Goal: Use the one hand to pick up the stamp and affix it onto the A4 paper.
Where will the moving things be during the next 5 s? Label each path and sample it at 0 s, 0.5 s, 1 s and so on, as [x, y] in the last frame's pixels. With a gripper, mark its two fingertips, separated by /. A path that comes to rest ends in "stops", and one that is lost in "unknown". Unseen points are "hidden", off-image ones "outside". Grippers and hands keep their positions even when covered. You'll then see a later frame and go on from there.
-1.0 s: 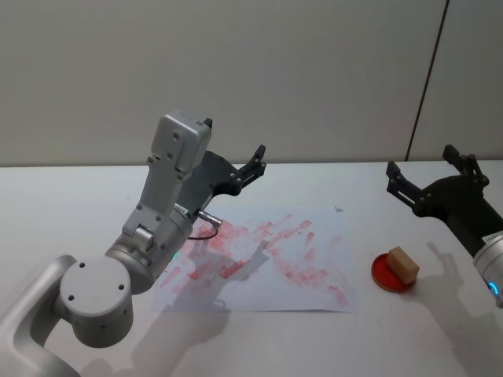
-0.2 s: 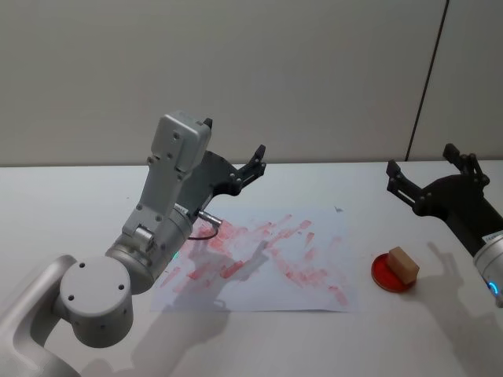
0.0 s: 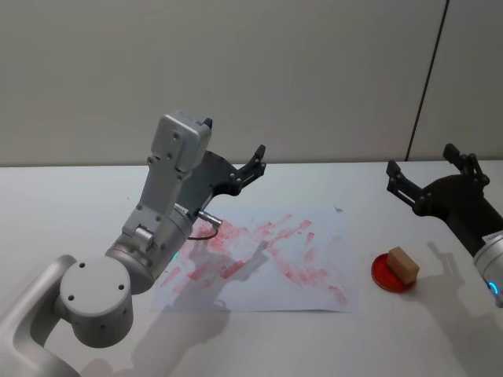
wooden block stamp: [403, 265] [403, 265] [403, 265] [403, 265] [403, 265] [403, 265] [406, 265] [382, 240] [336, 220] [301, 238] [300, 266]
robot's right gripper: [390, 168]/[443, 152] [398, 186]/[449, 170] [407, 234]/[456, 216] [396, 274]/[442, 254] [388, 280]/[432, 260] [390, 277]/[420, 263] [399, 273]/[410, 268] [384, 255]/[395, 250] [323, 223]/[332, 218] [294, 249]/[303, 243] [297, 278]/[306, 272]

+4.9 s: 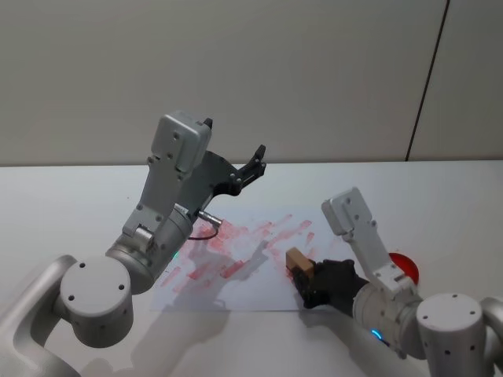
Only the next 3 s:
wooden block stamp: [299, 266] [304, 265] [314, 252] [350, 212] [404, 231] [418, 247] [409, 256]
robot's right gripper: [296, 274]/[305, 269] [301, 283]/[311, 277] [302, 262]/[312, 257] [348, 217]/[359, 213] [405, 243]/[416, 240] [413, 257]/[423, 253] [402, 266]/[412, 262]

